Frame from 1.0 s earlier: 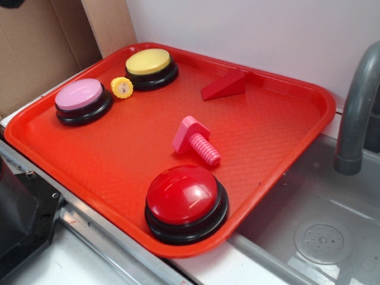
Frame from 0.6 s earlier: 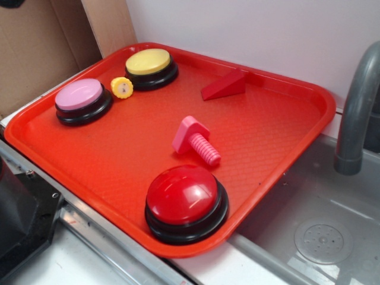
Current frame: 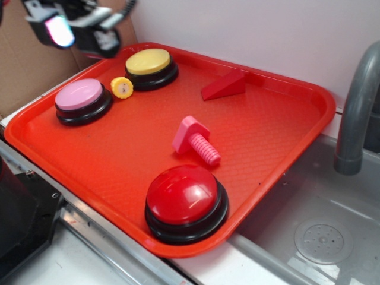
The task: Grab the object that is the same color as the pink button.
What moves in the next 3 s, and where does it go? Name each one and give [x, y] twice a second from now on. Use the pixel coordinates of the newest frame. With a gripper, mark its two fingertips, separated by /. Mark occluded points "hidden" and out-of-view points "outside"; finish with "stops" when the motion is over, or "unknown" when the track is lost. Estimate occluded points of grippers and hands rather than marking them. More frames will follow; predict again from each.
pink toy bolt: [195, 141] [196, 141] [196, 141] [197, 141] [194, 145] [159, 107] [138, 83]
robot's right gripper: [74, 48]/[111, 52] [130, 79]/[177, 73] [169, 123]/[218, 118] [190, 137]/[235, 135] [193, 139]/[218, 139] [180, 114]/[200, 115] [112, 49]/[128, 51]

